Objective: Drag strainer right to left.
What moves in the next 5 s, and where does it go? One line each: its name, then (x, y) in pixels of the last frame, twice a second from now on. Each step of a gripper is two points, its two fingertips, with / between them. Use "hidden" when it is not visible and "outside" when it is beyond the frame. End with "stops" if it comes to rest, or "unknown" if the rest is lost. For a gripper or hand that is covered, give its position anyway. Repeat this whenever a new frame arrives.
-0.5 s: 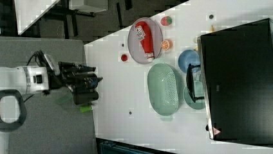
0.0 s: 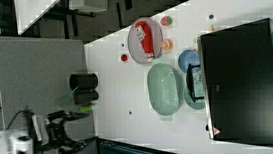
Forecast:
green oval strainer: (164, 89) (164, 89) (164, 89) (164, 89) (159, 91) (153, 92) (147, 93) (137, 93) (127, 92) (121, 92) (118, 91)
black two-finger gripper: (89, 115)/(98, 137) (114, 104)/(121, 125) (138, 93)/(144, 112) (163, 82)/(166, 99) (158, 84)/(161, 100) (152, 86)/(154, 102) (146, 88)/(147, 103) (137, 88)/(138, 102) (129, 87)/(130, 101) (122, 86)/(123, 100) (117, 85)/(118, 99)

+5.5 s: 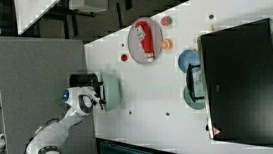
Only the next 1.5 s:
black two-finger gripper: (114, 85)/(114, 99) (111, 88)/(112, 102) (97, 80)/(106, 100) (86, 73)/(101, 97)

